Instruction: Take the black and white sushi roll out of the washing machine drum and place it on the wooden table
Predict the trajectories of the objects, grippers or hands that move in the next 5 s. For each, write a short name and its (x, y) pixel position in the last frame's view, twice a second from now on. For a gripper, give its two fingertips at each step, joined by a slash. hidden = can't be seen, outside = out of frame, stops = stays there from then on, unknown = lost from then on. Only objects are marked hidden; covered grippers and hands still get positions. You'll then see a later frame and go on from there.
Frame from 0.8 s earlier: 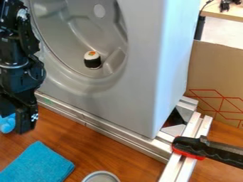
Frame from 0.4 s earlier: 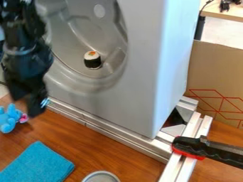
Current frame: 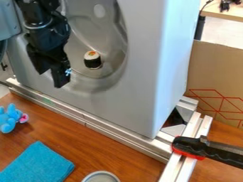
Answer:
black and white sushi roll: (92, 60) (92, 60) (92, 60) (92, 60) (89, 62) (64, 69) (68, 98) (76, 127) (64, 135) (65, 138) (70, 139)
black robot gripper: (60, 86)/(42, 72) (82, 74)/(64, 64) (87, 72)/(70, 63) (95, 73)/(79, 64) (93, 74)/(80, 67) (66, 81)/(55, 73) (67, 110)/(57, 100) (73, 138)/(65, 126) (60, 145)/(53, 134) (61, 149)/(55, 138) (67, 151)/(59, 139)

